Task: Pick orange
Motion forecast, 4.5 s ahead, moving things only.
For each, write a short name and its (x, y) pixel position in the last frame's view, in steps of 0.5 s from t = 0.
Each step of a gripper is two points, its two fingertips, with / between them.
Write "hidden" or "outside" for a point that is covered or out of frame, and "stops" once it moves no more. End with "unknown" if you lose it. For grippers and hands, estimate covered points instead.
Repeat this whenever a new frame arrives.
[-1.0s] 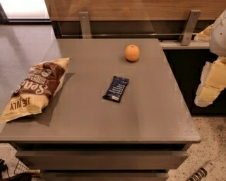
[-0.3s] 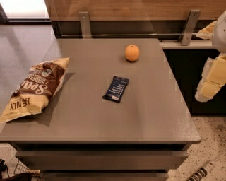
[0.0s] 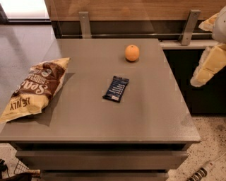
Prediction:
orange: (132, 53) (132, 53) (132, 53) (132, 53) (132, 53) (132, 53) (132, 52) (132, 51) (131, 52) (133, 42)
robot gripper: (195, 83)/(200, 27) (171, 68)/(185, 26) (148, 55)/(169, 24) (140, 56)/(161, 29) (135, 58)/(155, 34) (129, 59)/(148, 38) (123, 57)/(133, 45) (124, 54)/(130, 46) (123, 54)/(129, 46) (125, 45)/(131, 36)

